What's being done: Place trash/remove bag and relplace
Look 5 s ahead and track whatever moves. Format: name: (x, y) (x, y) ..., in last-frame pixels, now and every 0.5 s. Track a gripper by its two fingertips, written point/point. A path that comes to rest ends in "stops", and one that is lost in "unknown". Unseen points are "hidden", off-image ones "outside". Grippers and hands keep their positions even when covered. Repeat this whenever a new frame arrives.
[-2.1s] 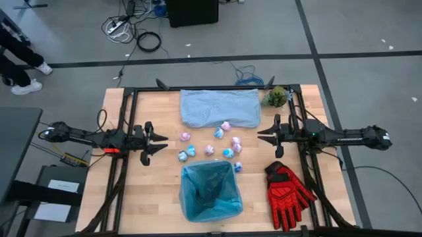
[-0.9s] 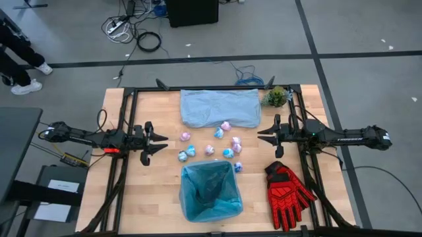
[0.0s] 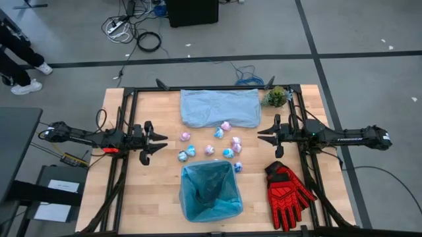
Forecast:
pink paper ball: (236, 141) (236, 141) (236, 141) (236, 141) (236, 141) (236, 141) (236, 141) (236, 141) (236, 139) (233, 130) (224, 117)
pink paper ball: (237, 147) (237, 147) (237, 147) (237, 147) (237, 147) (237, 147) (237, 147) (237, 147) (237, 146) (234, 136) (223, 123)
robot's left gripper: (168, 139)/(167, 145) (163, 128)/(163, 133) (162, 124)/(162, 129) (152, 109)/(153, 111) (154, 110)/(156, 113) (160, 121)/(162, 126) (167, 120)/(170, 126) (173, 122)/(175, 127) (173, 122)/(175, 126) (173, 120)/(174, 123) (172, 118)/(173, 122)
robot's right gripper: (258, 136)/(258, 133) (258, 133)/(258, 129) (262, 122)/(262, 119) (259, 115)/(259, 114) (230, 99)/(232, 98) (227, 121)/(227, 118) (234, 134)/(233, 131) (236, 142)/(234, 135) (237, 143)/(237, 138) (232, 130)/(232, 130) (230, 120)/(230, 119)

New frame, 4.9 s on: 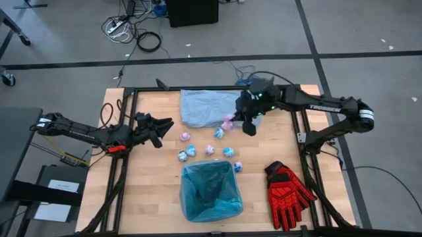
pink paper ball: (229, 118) (206, 110) (197, 106) (195, 105) (198, 113) (218, 145) (221, 171) (217, 182) (214, 195) stops
pink paper ball: (228, 124) (204, 115) (194, 109) (191, 108) (184, 113) (183, 130) (168, 109) (163, 94) stops
robot's left gripper: (173, 119)/(174, 123) (178, 113)/(181, 119) (189, 112)/(193, 117) (186, 108)/(190, 112) (177, 115)/(177, 115) (179, 124)/(182, 127) (185, 121)/(191, 130) (185, 108)/(192, 118) (175, 110)/(183, 118) (172, 109)/(181, 116) (167, 111)/(176, 117)
robot's right gripper: (230, 119)/(230, 119) (206, 112)/(206, 112) (195, 108)/(195, 108) (194, 109)/(194, 109) (196, 112)/(196, 112) (219, 147)/(218, 147) (222, 171)/(221, 171) (221, 179)/(214, 172) (215, 128)/(216, 117) (228, 126)/(230, 120) (228, 133)/(228, 126)

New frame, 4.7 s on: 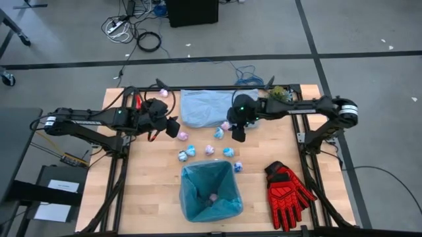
pink paper ball: (226, 126) (225, 127) (223, 127) (223, 134) (225, 144) (228, 153) (223, 168) (218, 182) (216, 190) stops
robot's left gripper: (168, 111)/(178, 117) (166, 110)/(175, 116) (164, 109)/(174, 114) (165, 110)/(175, 114) (168, 110)/(178, 115) (189, 111)/(196, 118) (204, 125)/(207, 135) (202, 136)/(205, 147) (184, 125)/(190, 135) (175, 123)/(182, 133) (173, 129)/(180, 138)
robot's right gripper: (227, 130)/(229, 123) (227, 131)/(227, 125) (224, 130)/(224, 126) (230, 135)/(229, 135) (226, 126)/(226, 126) (229, 151)/(229, 151) (212, 162)/(212, 161) (213, 161)/(212, 154) (236, 141)/(237, 136) (245, 166)/(244, 160) (241, 170)/(239, 159)

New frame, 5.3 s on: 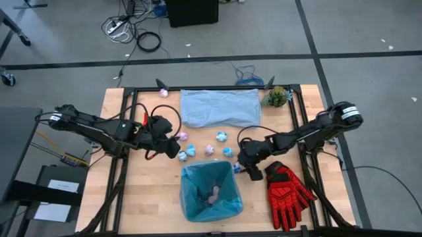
dark blue and white paper ball: (238, 167) (236, 165) (238, 147) (229, 152) (221, 173) (218, 179) (215, 185) stops
robot's left gripper: (172, 131)/(179, 138) (170, 135)/(177, 140) (171, 144)/(177, 150) (172, 150)/(176, 158) (172, 149)/(174, 159) (172, 149)/(175, 157) (171, 149)/(176, 157) (173, 151)/(178, 158) stops
robot's right gripper: (240, 172)/(237, 163) (237, 165)/(237, 164) (241, 145)/(241, 145) (232, 152)/(232, 152) (225, 174)/(222, 170) (220, 164)/(216, 152) (232, 131)/(233, 122) (233, 152)/(232, 144) (229, 158)/(227, 149) (230, 152)/(230, 150) (236, 127)/(236, 126)

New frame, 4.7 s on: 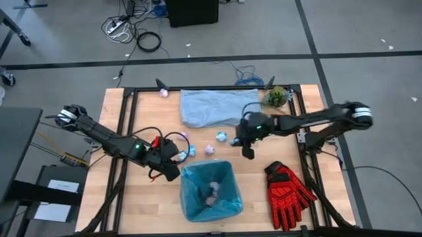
light blue paper ball: (235, 142) (230, 153) (226, 165) (222, 178) (208, 192) stops
robot's left gripper: (176, 154)/(180, 162) (172, 152)/(176, 159) (171, 155)/(176, 161) (174, 159)/(178, 164) (171, 146)/(176, 150) (159, 118)/(166, 120) (158, 97)/(165, 98) (162, 97)/(173, 97) (157, 90)/(168, 90) (158, 97)/(169, 97) (161, 93)/(169, 93)
robot's right gripper: (231, 145)/(231, 143) (235, 131)/(234, 129) (223, 171)/(222, 169) (223, 182)/(216, 172) (223, 165)/(217, 153) (244, 141)/(239, 128) (243, 126)/(239, 116) (238, 107)/(236, 98) (237, 99)/(237, 91) (239, 84)/(239, 77) (240, 82)/(240, 75)

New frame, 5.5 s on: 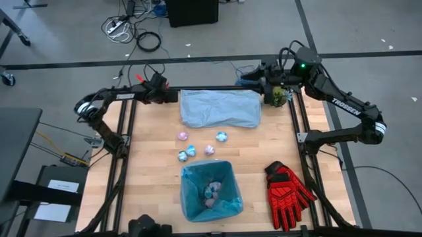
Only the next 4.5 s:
pink paper ball: hidden hidden (174, 123) (190, 151) (202, 173) (202, 193) (202, 198) stops
robot's left gripper: (167, 99)/(170, 99) (173, 97)/(175, 98) (179, 125)/(178, 128) (197, 162)/(195, 165) (205, 176)/(204, 180) (208, 176)/(209, 183) (210, 171)/(212, 181) (197, 129)/(203, 138) (171, 111)/(179, 119) (169, 108)/(174, 114)
robot's right gripper: (241, 84)/(240, 78) (243, 96)/(241, 90) (242, 100)/(240, 95) (244, 115)/(241, 110) (241, 128)/(239, 123) (236, 136)/(234, 129) (232, 133)/(231, 125) (222, 134)/(222, 127) (223, 139)/(223, 133) (223, 134)/(223, 134)

